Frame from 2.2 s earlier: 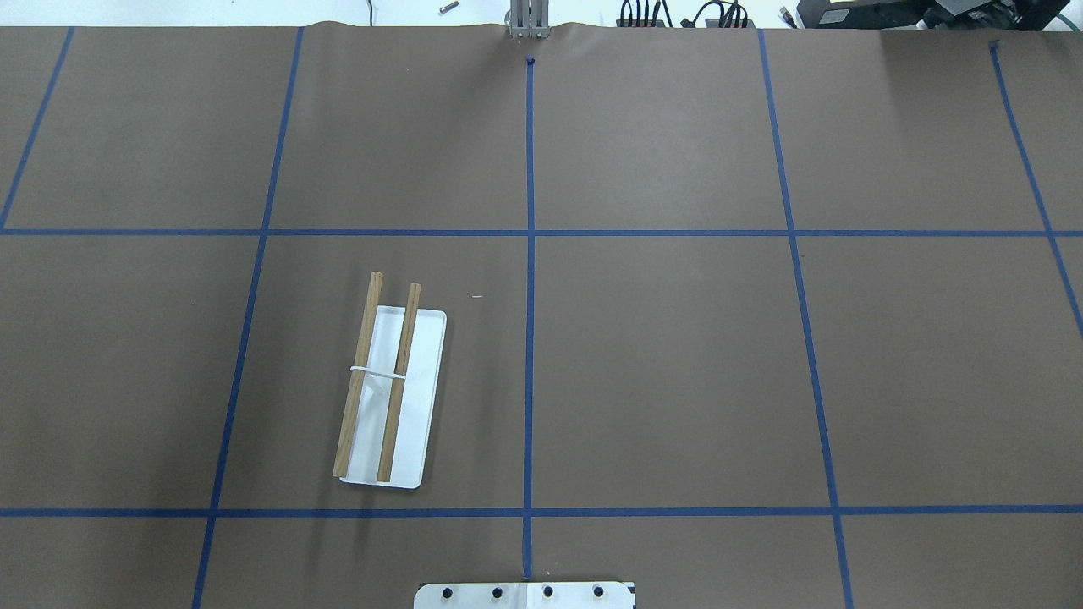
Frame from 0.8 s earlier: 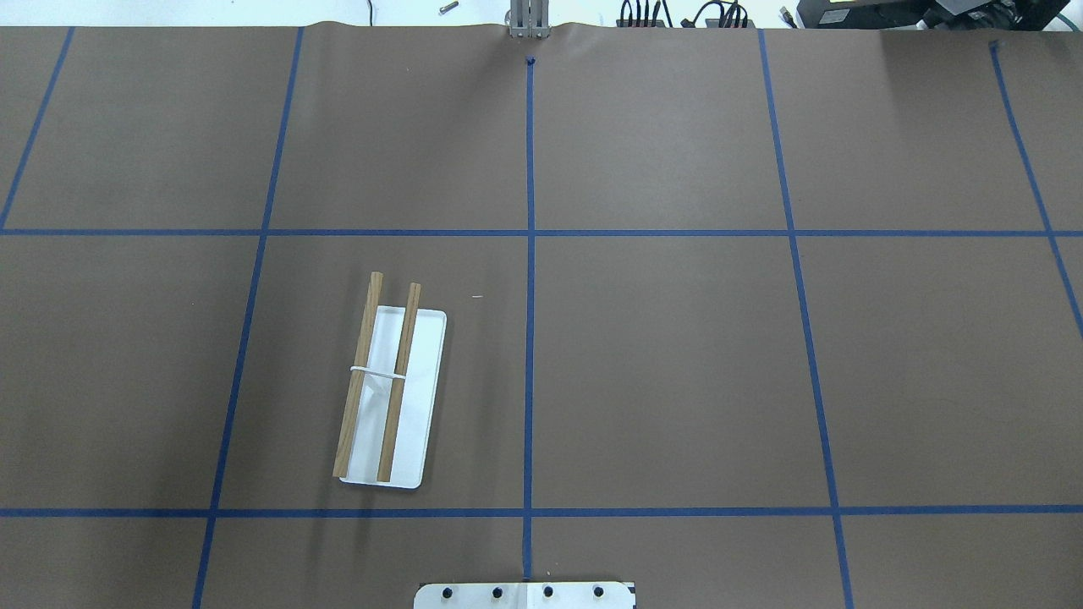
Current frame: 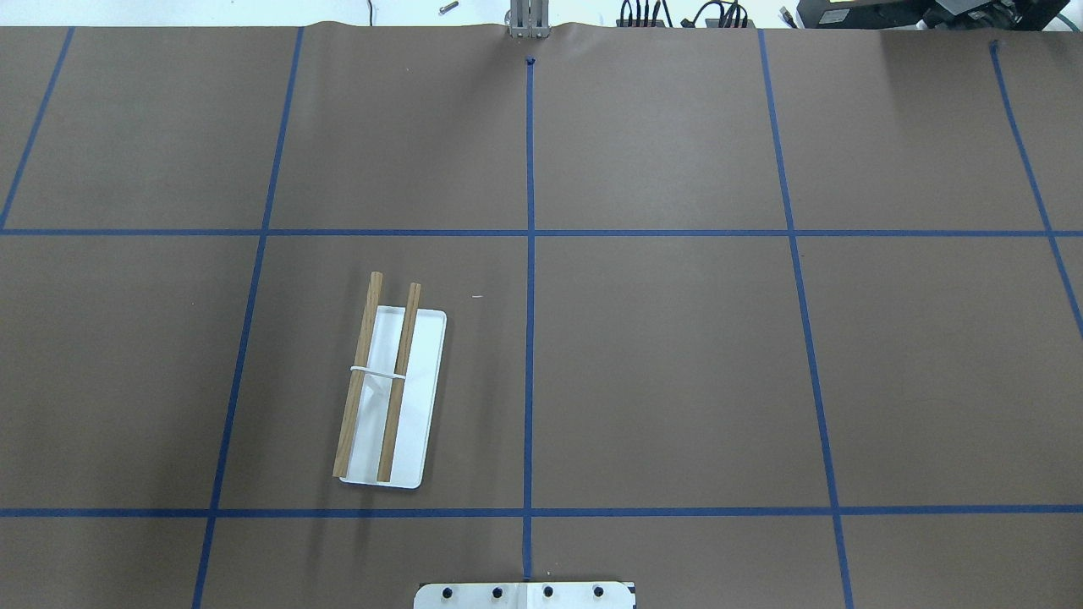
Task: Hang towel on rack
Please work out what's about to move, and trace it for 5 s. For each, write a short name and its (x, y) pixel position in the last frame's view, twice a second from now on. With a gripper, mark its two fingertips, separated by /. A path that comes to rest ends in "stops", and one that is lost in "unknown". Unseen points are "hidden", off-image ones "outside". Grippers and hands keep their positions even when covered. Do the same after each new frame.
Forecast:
blue towel: hidden hidden hidden (920, 154) (800, 163) (678, 189) (592, 193) (564, 153) (543, 126) (522, 121) (509, 139)
robot's left gripper: outside outside outside outside outside (38, 89)/(96, 112) (196, 120)/(257, 101) (295, 135)/(339, 74) (375, 132)/(393, 59) (438, 162)/(451, 87) (457, 162)/(468, 93)
robot's right gripper: outside outside outside (957, 97)/(958, 97) (826, 59)/(828, 58) (679, 123)/(681, 121) (590, 129)/(592, 128) (565, 85)/(568, 85) (534, 50)/(536, 50) (513, 41)/(516, 41) (496, 69)/(499, 68)

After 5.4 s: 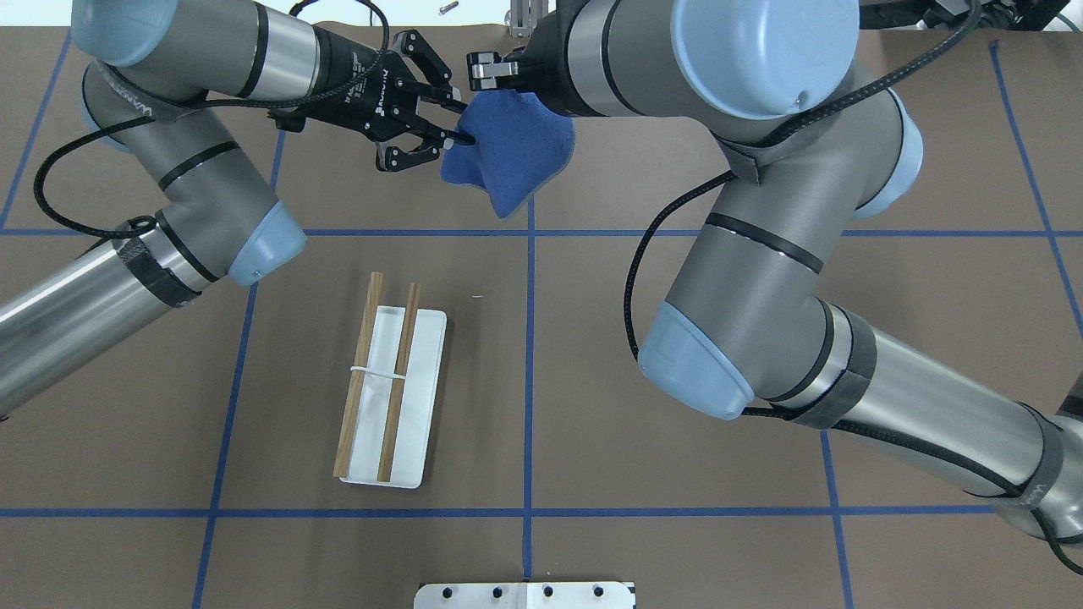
blue towel: (509, 149) (499, 159) (460, 173) (430, 227) (404, 285) (389, 312) (376, 319) stops
robot's left gripper: (467, 146)/(473, 109) (468, 128)/(469, 127) (458, 135)/(459, 134) (424, 186)/(424, 184) (395, 251)/(396, 249) (370, 295)/(371, 293) (338, 317)/(355, 290) (306, 296)/(328, 262) (247, 257)/(285, 199) (139, 188)/(180, 149) (11, 139)/(63, 130)
robot's right gripper: (497, 78)/(500, 78) (486, 82)/(531, 84) (579, 94)/(656, 103) (672, 101)/(745, 108) (734, 101)/(803, 103) (854, 76)/(923, 63) (940, 60)/(1006, 41) (958, 58)/(1025, 39) (1002, 69)/(1071, 53) (1069, 107)/outside outside

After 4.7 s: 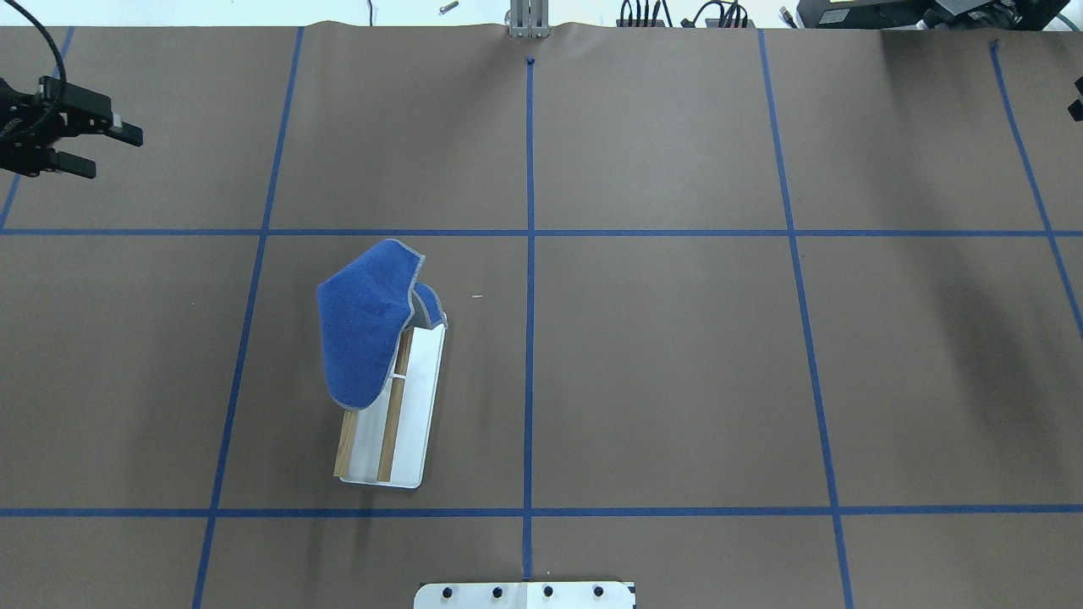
robot's left gripper: (95, 169)/(139, 139) outside/(34, 135) outside outside outside outside outside outside outside outside outside
robot's right gripper: (1078, 117)/outside outside outside outside outside outside outside outside stops

